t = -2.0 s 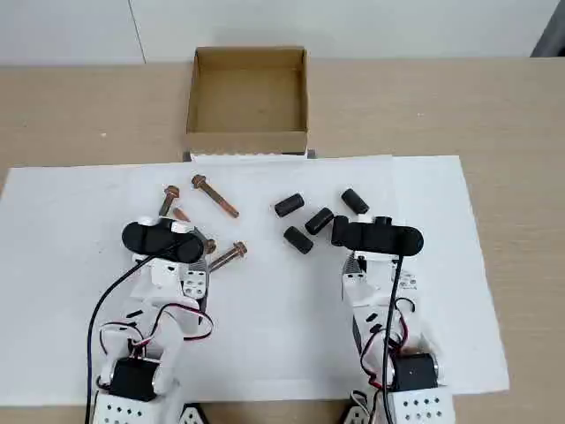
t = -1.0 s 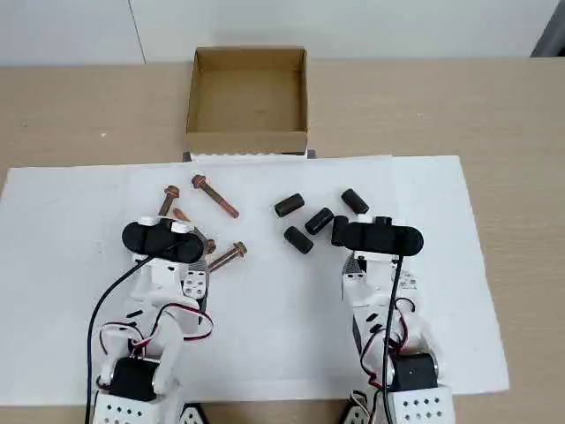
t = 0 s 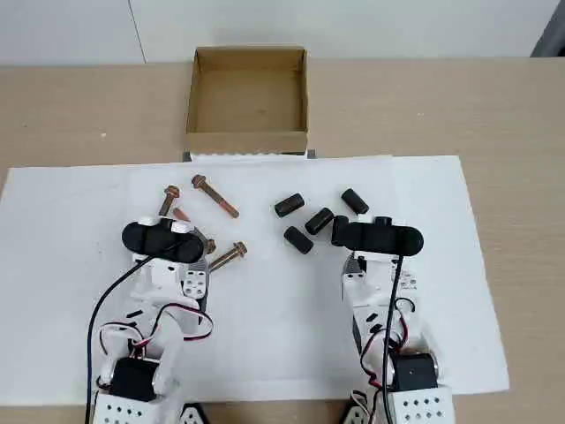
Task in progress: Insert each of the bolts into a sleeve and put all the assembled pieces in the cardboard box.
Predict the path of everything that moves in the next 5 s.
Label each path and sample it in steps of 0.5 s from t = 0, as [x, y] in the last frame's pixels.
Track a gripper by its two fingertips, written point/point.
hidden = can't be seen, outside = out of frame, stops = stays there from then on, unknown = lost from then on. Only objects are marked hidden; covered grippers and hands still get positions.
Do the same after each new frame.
left gripper: [188, 228]/[195, 228] [189, 228]/[196, 229] [182, 230]/[189, 231] [174, 232]/[182, 232] [168, 215]/[177, 216] [159, 202]/[167, 202] [142, 212]/[151, 213] [126, 223]/[135, 223] [132, 223]/[140, 223] [146, 223]/[154, 225] [148, 225]/[160, 228]
right gripper: [358, 242]/[366, 240] [358, 242]/[366, 240] [358, 242]/[366, 240] [358, 242]/[366, 240] [358, 245]/[367, 243] [355, 242]/[366, 239] [345, 227]/[361, 222] [335, 211]/[356, 204] [341, 200]/[363, 186] [342, 205]/[364, 191] [346, 207]/[363, 194]

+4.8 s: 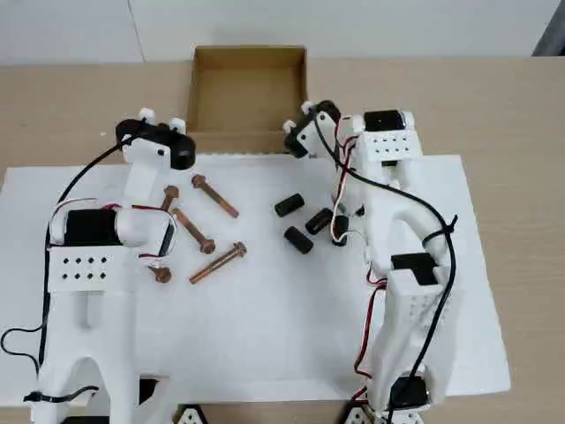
black sleeve: [355, 201] [355, 201] [364, 194] [373, 187] [375, 189] [375, 194] [375, 199] [375, 200] [375, 200] [375, 200] hidden
left gripper: [148, 223]/[158, 225] [148, 228]/[164, 232] [160, 207]/[177, 209] [171, 187]/[191, 186] [179, 187]/[200, 182] [186, 192]/[208, 183] [194, 197]/[216, 184] [200, 201]/[219, 187] [194, 196]/[215, 183] [201, 201]/[217, 188] [204, 198]/[216, 189]
right gripper: [344, 207]/[364, 193] [348, 207]/[362, 196] [356, 199]/[372, 189] [365, 191]/[381, 182] [366, 193]/[383, 184] [366, 198]/[383, 189] [366, 202]/[383, 193] [366, 203]/[383, 194] [366, 203]/[383, 194] [366, 203]/[383, 194] [372, 186]/[390, 179]

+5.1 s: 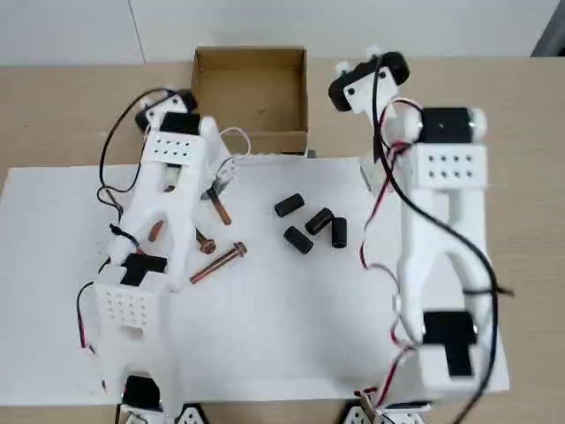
copper-colored bolt: [215, 200] [218, 192] [221, 206] [217, 222] [216, 228] [221, 229] [229, 234] [237, 239] [243, 240] [253, 258] hidden
black sleeve: hidden hidden [389, 221] [344, 236] [295, 255] [274, 267] [262, 273] [262, 271] [262, 272] hidden hidden
left gripper: [205, 197]/[216, 189] [211, 186]/[223, 183] [214, 195]/[227, 195] [209, 208]/[222, 210] [204, 214]/[221, 214] [207, 217]/[224, 213] [214, 222]/[231, 216] [222, 226]/[239, 220] [227, 225]/[244, 221] [234, 241]/[254, 240] [235, 247]/[260, 250]
right gripper: [373, 183]/[391, 176] [382, 211]/[400, 207] [380, 228]/[399, 227] [333, 239]/[354, 236] [285, 251]/[305, 245] [265, 268]/[284, 260] [253, 278]/[271, 267] [253, 276]/[272, 266] [252, 276]/[270, 264] stops

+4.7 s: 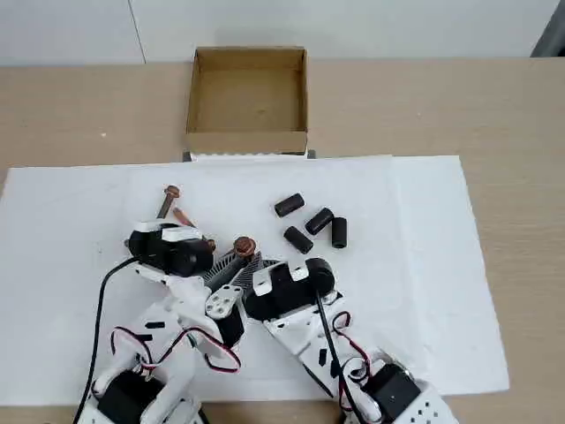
copper-colored bolt: [258, 270] hidden hidden hidden [298, 269] hidden [292, 105] hidden hidden hidden hidden
left gripper: [237, 251]/[260, 253] [233, 245]/[260, 249] [228, 238]/[260, 246] [223, 232]/[260, 242] [167, 220]/[185, 220] [170, 226]/[179, 226] [177, 232]/[184, 233] stops
right gripper: [252, 276]/[267, 261] [252, 276]/[267, 261] [252, 276]/[267, 261] [252, 276]/[267, 261] [280, 266]/[300, 258] [292, 216]/[312, 210] [285, 126]/[304, 123] [279, 109]/[299, 106] [274, 112]/[295, 109] [272, 116]/[294, 111] [281, 119]/[306, 114]

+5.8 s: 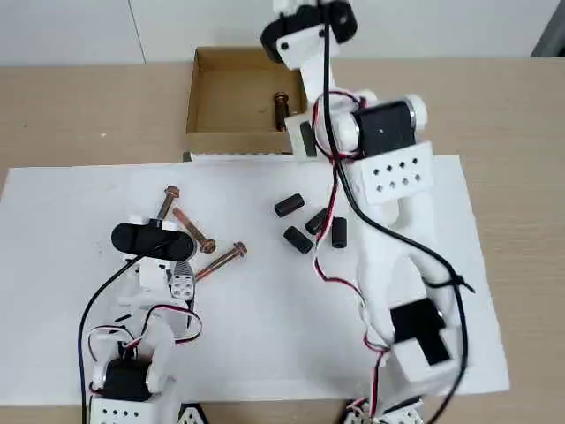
black sleeve: [339, 232] [339, 232] [339, 232] [340, 232] [344, 233] [347, 233] [362, 243] [373, 261] [371, 273] stops
left gripper: [177, 233]/[185, 234] [177, 233]/[185, 234] [177, 233]/[185, 234] [176, 232]/[183, 233] [171, 230]/[179, 231] [166, 228]/[174, 228] [159, 225]/[168, 226] [177, 246]/[190, 251] [197, 254]/[216, 268] [202, 256]/[220, 272] [207, 256]/[224, 274]
right gripper: [296, 125]/[325, 118] [307, 166]/[335, 160] [318, 207]/[345, 201] [327, 232]/[352, 227] [332, 233]/[355, 229] [337, 234]/[358, 230] [353, 244]/[372, 241] [363, 262]/[382, 260] [361, 274]/[380, 271] stops

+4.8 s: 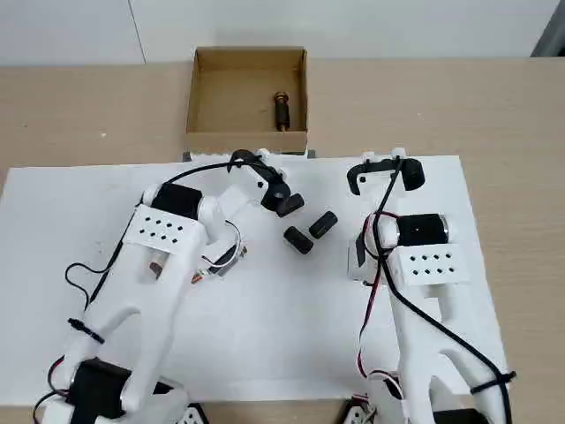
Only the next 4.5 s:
black sleeve: [371, 273] [371, 273] [371, 273] [371, 272] [377, 265] [387, 256] [375, 250] [334, 250] hidden [253, 254]
copper-colored bolt: [219, 262] [219, 261] [219, 260] [220, 258] [218, 233] [205, 214] [195, 227] [195, 243] [201, 235] [214, 233]
left gripper: [205, 257]/[222, 275] [211, 255]/[227, 273] [217, 252]/[232, 270] [220, 249]/[231, 263] [218, 223]/[227, 233] [206, 202]/[217, 209] [193, 216]/[208, 220] [185, 233]/[204, 231] [185, 226]/[204, 218] [198, 223]/[215, 214]
right gripper: [361, 274]/[380, 271] [361, 274]/[380, 271] [361, 274]/[381, 271] [362, 273]/[381, 271] [367, 267]/[387, 266] [376, 261]/[397, 261] [364, 256]/[386, 256] [323, 254]/[344, 250] [277, 260]/[296, 251] [252, 263]/[270, 251]

